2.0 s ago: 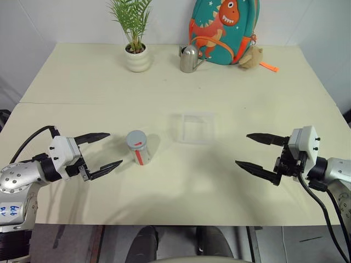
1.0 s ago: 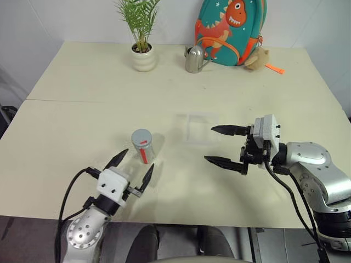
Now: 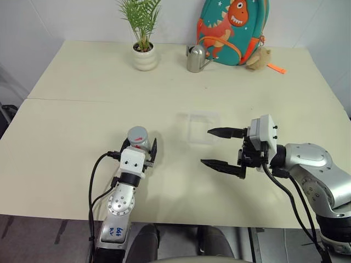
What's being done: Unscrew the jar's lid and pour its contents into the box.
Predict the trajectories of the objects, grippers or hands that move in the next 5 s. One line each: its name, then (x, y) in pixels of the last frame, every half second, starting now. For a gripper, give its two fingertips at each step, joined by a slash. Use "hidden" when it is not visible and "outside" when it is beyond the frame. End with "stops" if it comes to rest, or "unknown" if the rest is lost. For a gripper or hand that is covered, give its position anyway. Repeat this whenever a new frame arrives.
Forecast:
silver jar with red stripe: (141, 145) (143, 134) (152, 130) (161, 134) (164, 138) (173, 138) (163, 128) (170, 123) (174, 117) (175, 121) (175, 124)
grey lid with red arrow: (138, 135) (141, 124) (151, 121) (160, 124) (163, 124) (173, 127) (163, 117) (170, 111) (174, 104) (174, 107) (174, 111)
left gripper: (129, 136)/(156, 138) (135, 126)/(156, 129) (154, 124)/(165, 137) (162, 128)/(171, 142) (165, 129)/(177, 143) (177, 129)/(185, 147) (167, 118)/(175, 134) (172, 114)/(182, 130) (176, 110)/(186, 124) (177, 113)/(188, 127) (178, 116)/(189, 130)
right gripper: (207, 131)/(200, 160) (203, 122)/(192, 147) (169, 106)/(155, 129) (163, 108)/(149, 131) (160, 113)/(152, 133) (165, 116)/(167, 139) (174, 87)/(166, 116) (172, 88)/(163, 116) (174, 87)/(166, 115) (168, 89)/(159, 116) (162, 90)/(152, 117)

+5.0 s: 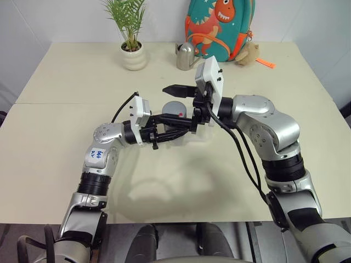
silver jar with red stripe: (175, 124) (175, 123) (174, 123) (173, 122) (173, 121) (172, 122) (173, 125) (173, 125) (172, 123) (168, 120) (167, 115)
grey lid with red arrow: (174, 111) (174, 108) (173, 110) (173, 108) (173, 108) (171, 109) (173, 111) (173, 110) (182, 105) (236, 124) hidden
left gripper: (178, 116)/(189, 130) (178, 115)/(189, 128) (177, 115)/(187, 129) (176, 114)/(187, 128) (176, 113)/(187, 127) (175, 114)/(186, 128) (176, 117)/(186, 131) (176, 117)/(186, 131) (175, 115)/(186, 128) (171, 112)/(182, 125) (169, 108)/(181, 121)
right gripper: (162, 90)/(152, 117) (172, 88)/(166, 115) (206, 80)/(199, 104) (177, 85)/(169, 112) (171, 88)/(163, 116) (186, 91)/(179, 117) (187, 91)/(182, 119) (169, 95)/(164, 120) (179, 95)/(173, 111) (238, 117)/(226, 126) (272, 126)/(252, 134)

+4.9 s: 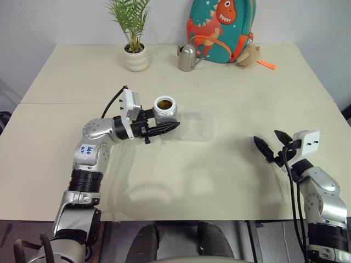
silver jar with red stripe: (166, 117) (171, 105) (188, 82) (194, 89) (192, 86) (169, 81) (164, 107) (171, 94) (178, 84) (186, 75) (154, 86)
left gripper: (168, 110)/(180, 123) (172, 98)/(184, 111) (190, 71)/(197, 87) (200, 85)/(208, 87) (199, 78)/(203, 85) (166, 74)/(177, 87) (164, 98)/(173, 109) (171, 88)/(179, 98) (181, 81)/(189, 82) (192, 75)/(200, 67) (157, 83)/(167, 76)
right gripper: (274, 130)/(253, 136) (264, 110)/(247, 126) (255, 122)/(239, 140) (254, 121)/(237, 136) (252, 121)/(234, 135) (252, 119)/(234, 135) (256, 112)/(237, 129) (259, 109)/(239, 127) (255, 108)/(235, 126) (251, 107)/(231, 125) (246, 110)/(228, 128)

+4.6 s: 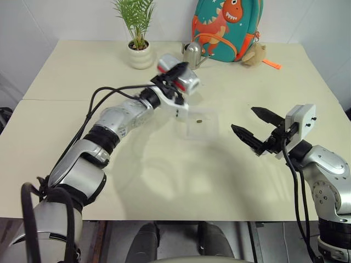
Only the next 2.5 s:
silver jar with red stripe: (179, 74) (148, 89) (118, 103) (99, 111) stops
left gripper: (185, 73)/(188, 63) (150, 85)/(161, 79) (115, 96)/(134, 95) (92, 107)/(117, 108) (73, 124)/(97, 135) (118, 139)/(128, 164)
right gripper: (251, 107)/(231, 125) (245, 110)/(227, 129) (239, 113)/(223, 134) (235, 115)/(220, 136) (230, 123)/(218, 145) (248, 119)/(235, 142)

